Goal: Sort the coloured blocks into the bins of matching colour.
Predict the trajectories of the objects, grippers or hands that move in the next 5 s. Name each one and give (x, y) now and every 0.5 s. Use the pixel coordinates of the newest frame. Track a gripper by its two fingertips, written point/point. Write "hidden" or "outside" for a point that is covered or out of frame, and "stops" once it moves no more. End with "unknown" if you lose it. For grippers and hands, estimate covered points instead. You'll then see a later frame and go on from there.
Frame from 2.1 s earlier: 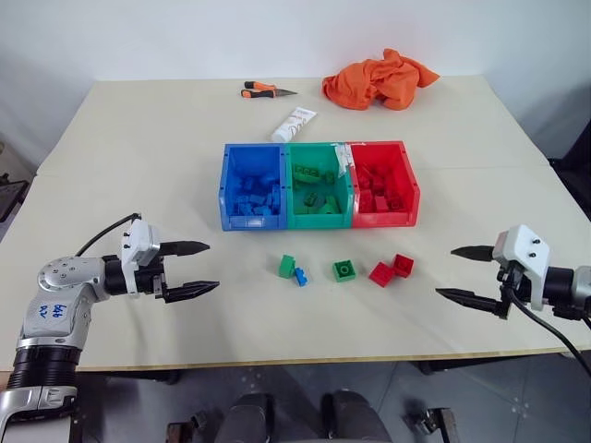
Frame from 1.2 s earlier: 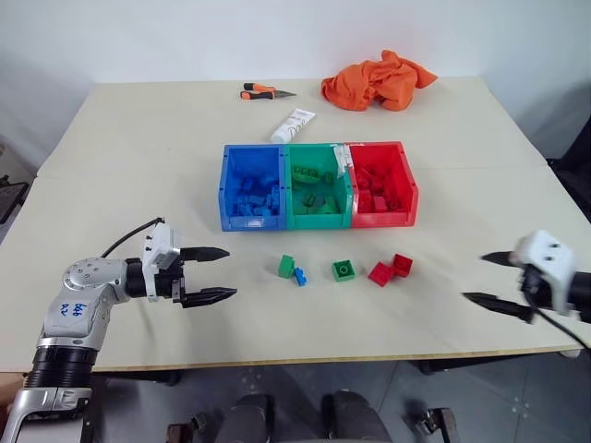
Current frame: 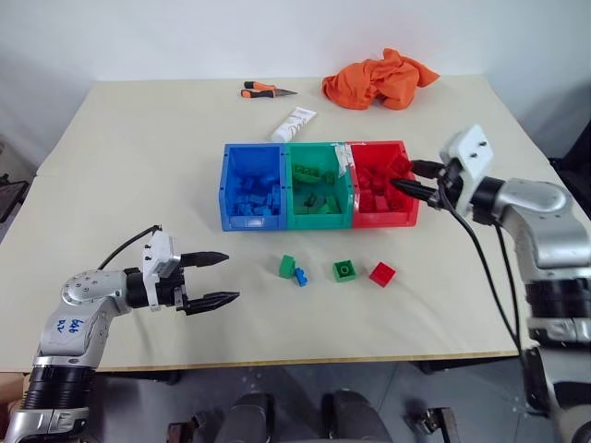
red block: (400, 166) (382, 187) (386, 188) (386, 188) (383, 187) (379, 186) (382, 186) (384, 187) (383, 187) (381, 187) (377, 186)
red block: (382, 274) (385, 274) (388, 275) (390, 269) (401, 242) (407, 163) (394, 187) (396, 187) (395, 188) (393, 188) hidden
green square block: (344, 270) (346, 270) (349, 270) (350, 270) (347, 270) (344, 269) (347, 270) (349, 270) (348, 270) (347, 270) (345, 244)
left gripper: (230, 257)/(240, 293) (234, 257)/(244, 293) (228, 256)/(239, 292) (226, 253)/(240, 288) (224, 253)/(239, 288) (227, 248)/(242, 282) (231, 246)/(246, 281) (234, 244)/(248, 279) (234, 245)/(248, 280) stops
right gripper: (406, 165)/(389, 181) (415, 189)/(392, 221) (435, 265)/(420, 301) (386, 251)/(372, 281) (386, 231)/(378, 248) (398, 153)/(383, 170) (404, 180)/(385, 210) (401, 207)/(384, 246) (375, 227)/(363, 266) (348, 247)/(342, 286) (339, 233)/(332, 256)

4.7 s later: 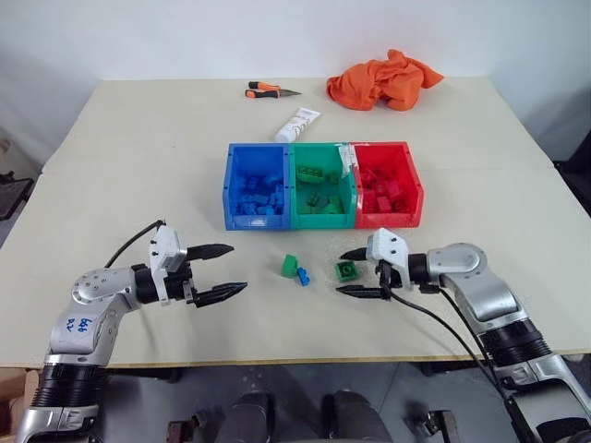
red block: (381, 187) (374, 186) hidden (380, 186) (378, 187) (384, 189) (389, 190) stops
red block: (393, 189) hidden hidden (392, 186) (390, 188) (396, 190) (401, 191) stops
green square block: (346, 270) (344, 226) (319, 196) (310, 185) (310, 187) (315, 188) (320, 188) stops
green block: (289, 267) (284, 267) (284, 267) (287, 266) (287, 266) (291, 266) (295, 266) (294, 262) (295, 261) (295, 259) (293, 255)
left gripper: (235, 248)/(248, 283) (235, 247)/(248, 285) (224, 251)/(233, 292) (226, 249)/(235, 290) (227, 259)/(238, 297) (244, 260)/(264, 294) (273, 253)/(295, 284) (280, 248)/(303, 275) (277, 257)/(300, 286) (287, 265)/(309, 297) (304, 266)/(323, 299)
right gripper: (339, 258)/(335, 289) (339, 216)/(330, 234) (332, 165)/(315, 196) (354, 189)/(341, 229) (409, 235)/(404, 278) (423, 239)/(419, 281) (411, 235)/(405, 278) (407, 236)/(400, 278) (408, 235)/(399, 277) (411, 236)/(401, 277) (414, 236)/(404, 277)

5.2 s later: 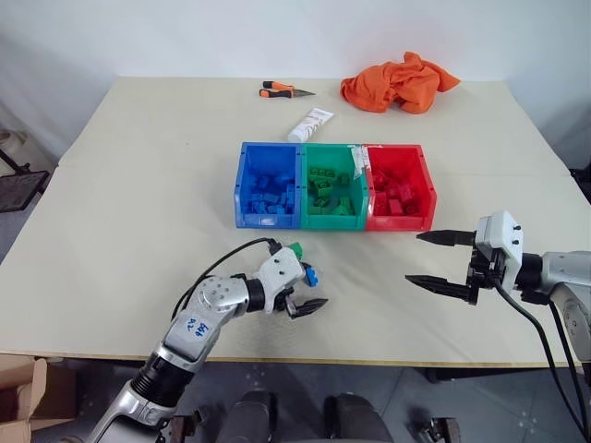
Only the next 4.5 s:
small blue block: (311, 277) (300, 238) (283, 185) (273, 192) (272, 194) (273, 195) (272, 195) (271, 195) hidden hidden
green block: (293, 253) (293, 252) (293, 252) (293, 252) (292, 252) (293, 252) (292, 252) (298, 239) (314, 207) (331, 175)
left gripper: (311, 267)/(329, 300) (297, 231)/(313, 251) (277, 180)/(297, 194) (263, 184)/(286, 208) (250, 239)/(264, 275) (232, 251)/(246, 287) (273, 241)/(288, 273) (296, 224)/(312, 250) (310, 191)/(334, 217) (325, 158)/(356, 183)
right gripper: (416, 236)/(404, 277) (418, 233)/(405, 274) (422, 228)/(407, 269) (422, 224)/(407, 265) (421, 222)/(406, 263) (419, 224)/(407, 266) (419, 231)/(409, 272) (429, 229)/(415, 269) (450, 218)/(430, 257) (470, 207)/(444, 246)

